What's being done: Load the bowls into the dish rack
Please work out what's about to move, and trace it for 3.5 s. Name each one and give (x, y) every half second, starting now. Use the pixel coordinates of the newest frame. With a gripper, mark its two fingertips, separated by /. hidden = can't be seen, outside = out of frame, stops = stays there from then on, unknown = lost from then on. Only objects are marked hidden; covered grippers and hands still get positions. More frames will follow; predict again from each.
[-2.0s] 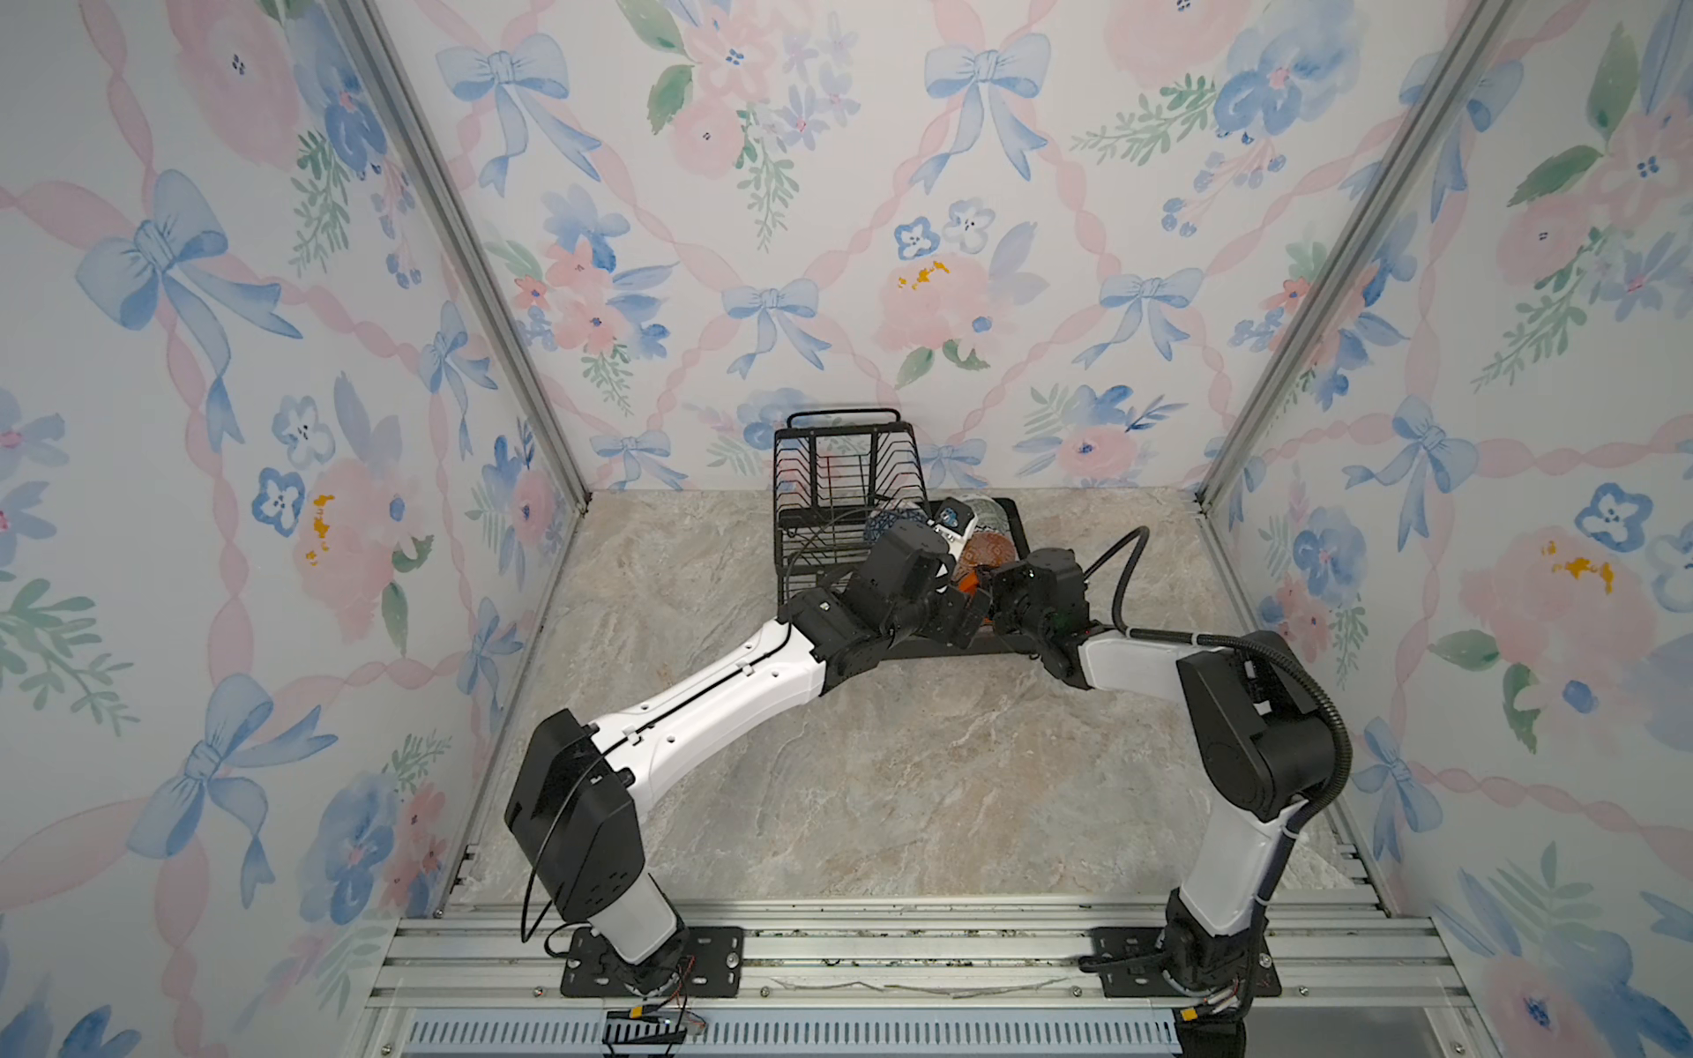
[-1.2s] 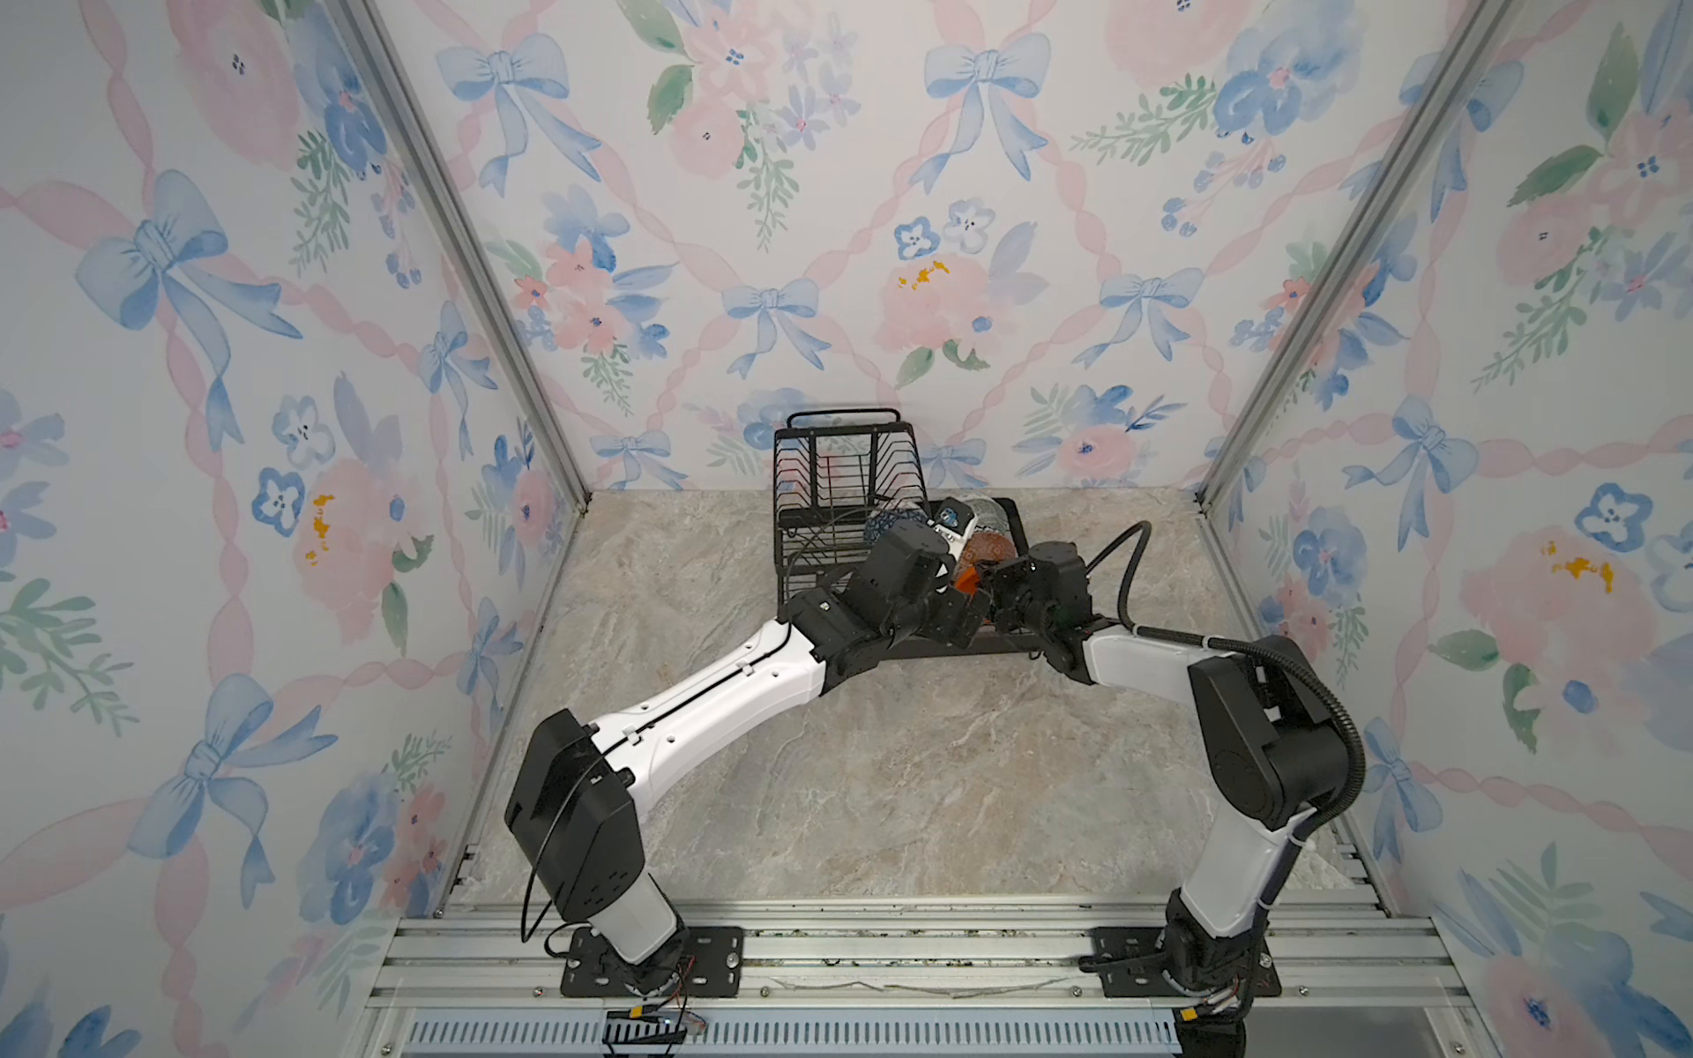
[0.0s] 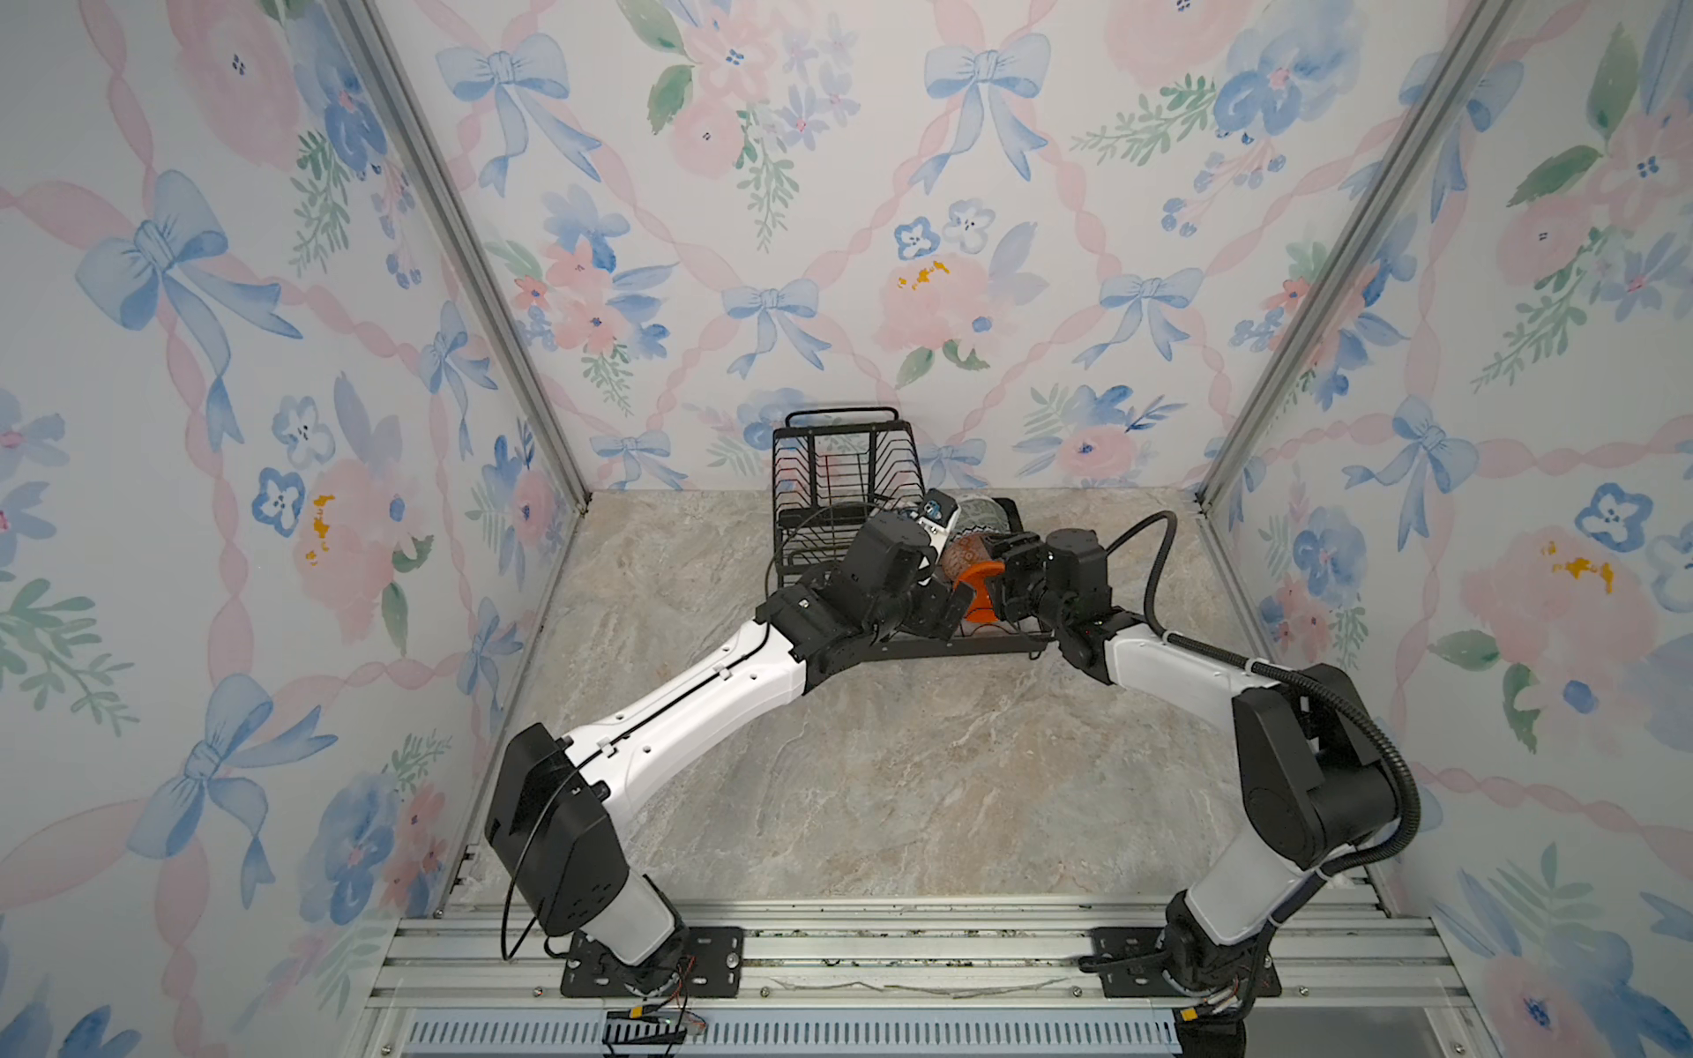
robot's left gripper: (902, 549)/(967, 582) (765, 479)/(839, 494) (598, 516)/(677, 506) (585, 652)/(652, 629) (596, 674)/(660, 649) (604, 666)/(665, 641) (620, 651)/(683, 632) (652, 641)/(716, 636)
robot's right gripper: (985, 536)/(987, 576) (1016, 497)/(1021, 552) (1113, 489)/(1135, 545) (1180, 549)/(1241, 591) (1187, 611)/(1255, 644) (1164, 638)/(1230, 667) (1154, 642)/(1219, 669) (1105, 646)/(1168, 655)

